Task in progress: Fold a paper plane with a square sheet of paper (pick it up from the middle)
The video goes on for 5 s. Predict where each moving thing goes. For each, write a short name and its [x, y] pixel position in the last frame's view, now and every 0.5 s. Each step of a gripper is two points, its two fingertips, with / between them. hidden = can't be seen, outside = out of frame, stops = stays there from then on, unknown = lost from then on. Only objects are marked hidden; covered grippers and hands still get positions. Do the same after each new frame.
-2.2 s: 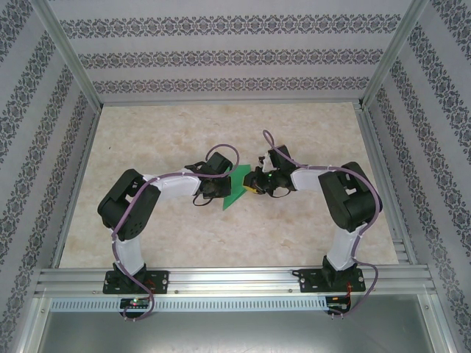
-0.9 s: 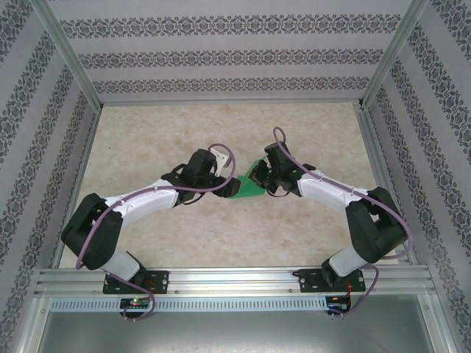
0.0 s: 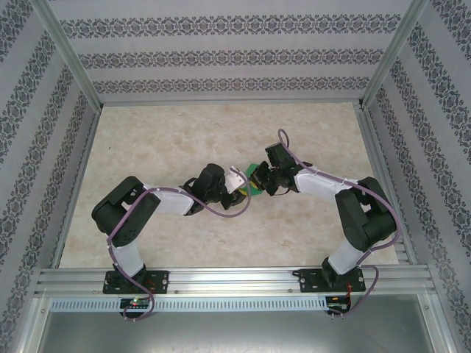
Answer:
robot's left gripper: [241, 188]/[245, 194] [241, 188]/[244, 193] [242, 189]/[244, 192] [244, 191]/[245, 192] [250, 195]/[250, 196] [249, 197]/[249, 197] [248, 195]/[249, 195] [247, 193]/[250, 194] [243, 186]/[246, 187] [244, 188]/[247, 188] [250, 191]/[251, 191]
robot's right gripper: [250, 182]/[250, 183] [251, 181]/[252, 181] [251, 180]/[252, 181] [258, 167]/[264, 174] [261, 179]/[268, 183] [260, 184]/[266, 188] [256, 185]/[262, 190] [256, 186]/[263, 191] stops

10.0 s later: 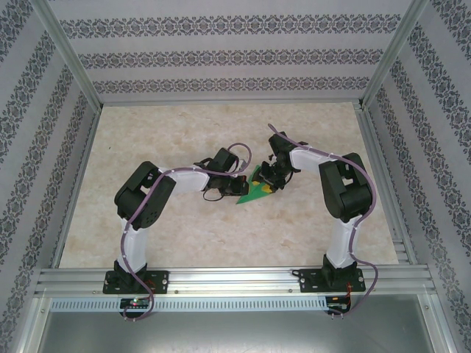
robot's right gripper: [254, 185]/[261, 190] [256, 168]/[259, 170] [251, 180]/[251, 180] [254, 185]/[254, 185] [261, 179]/[261, 179] [249, 184]/[249, 184] [257, 186]/[257, 186] [259, 175]/[260, 175] [259, 183]/[259, 183] [281, 172]/[281, 172] [258, 176]/[258, 176]

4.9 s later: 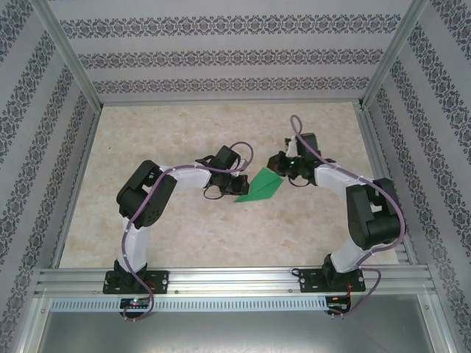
robot's left gripper: [246, 193]/[246, 193] [246, 193]/[246, 193] [244, 193]/[248, 192] [244, 197]/[246, 197] [243, 196]/[245, 196] [241, 197]/[243, 197] [242, 196]/[244, 196] [240, 196]/[242, 196] [239, 197]/[240, 197] [232, 201]/[232, 201] [241, 194]/[241, 194]
robot's right gripper: [267, 165]/[267, 165] [254, 188]/[254, 188] stops

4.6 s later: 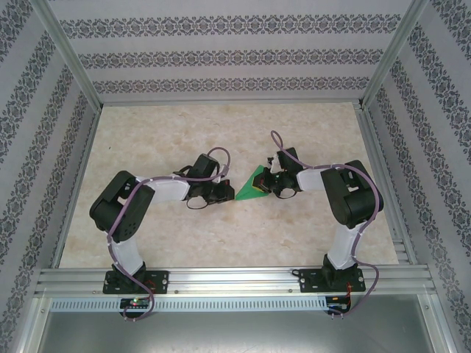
robot's right gripper: [253, 186]/[253, 186] [253, 186]/[253, 186] [253, 186]/[253, 186] [244, 184]/[244, 184] [243, 193]/[244, 193] [255, 184]/[255, 184] [250, 173]/[250, 173] [242, 189]/[242, 189] [265, 176]/[265, 177] [281, 168]/[281, 168] [252, 181]/[252, 181]

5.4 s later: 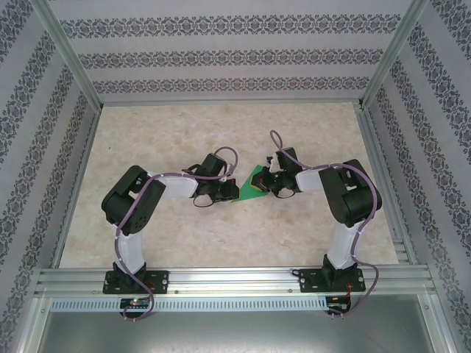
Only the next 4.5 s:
robot's left gripper: [237, 197]/[238, 197] [230, 205]/[230, 205] [217, 191]/[227, 189] [203, 182]/[223, 178] stops
robot's right gripper: [251, 184]/[251, 184] [251, 184]/[252, 185] [258, 161]/[265, 167] [259, 173]/[266, 182] [255, 176]/[263, 185] [253, 174]/[260, 182] [255, 175]/[262, 184] stops

